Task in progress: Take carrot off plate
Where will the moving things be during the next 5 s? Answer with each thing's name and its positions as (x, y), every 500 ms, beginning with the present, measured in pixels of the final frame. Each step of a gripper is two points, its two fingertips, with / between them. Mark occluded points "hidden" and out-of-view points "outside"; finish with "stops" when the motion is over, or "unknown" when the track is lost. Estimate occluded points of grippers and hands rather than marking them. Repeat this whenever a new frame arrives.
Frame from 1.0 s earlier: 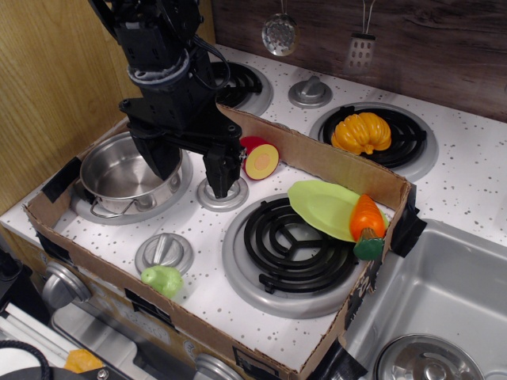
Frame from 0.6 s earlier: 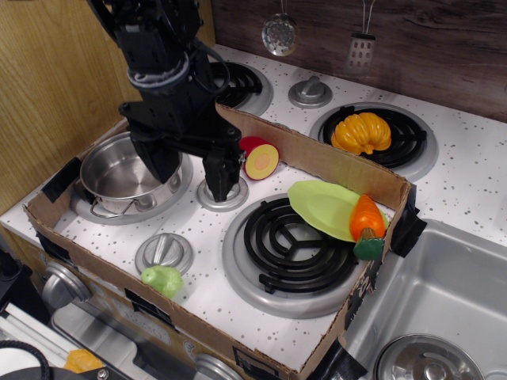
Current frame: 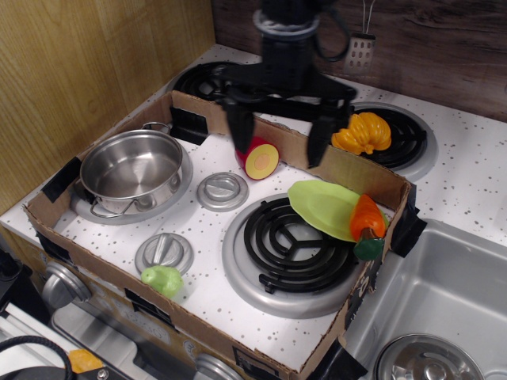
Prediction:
orange toy carrot: (368, 226) (368, 226) (368, 226) (366, 226) (360, 226) (365, 227) (367, 227) (357, 216) (341, 198) (245, 187) (189, 168)
black robot gripper: (242, 153)/(314, 166) (308, 170)/(383, 183) (334, 192)/(406, 202) (327, 192)/(394, 200) (320, 216)/(385, 222) (327, 218)/(387, 222) (348, 219)/(389, 224) (337, 207)/(379, 212) (320, 187)/(363, 192) (231, 170)/(268, 177) (177, 152)/(214, 160)

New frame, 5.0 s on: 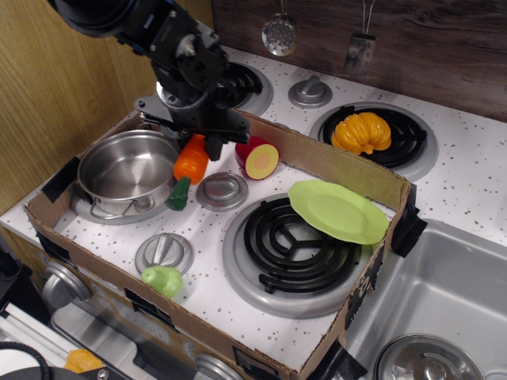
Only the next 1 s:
orange toy carrot: (189, 168) (200, 183) (197, 221)
black robot gripper: (177, 152)/(214, 160) (182, 150)/(220, 158) (171, 141)/(226, 153)

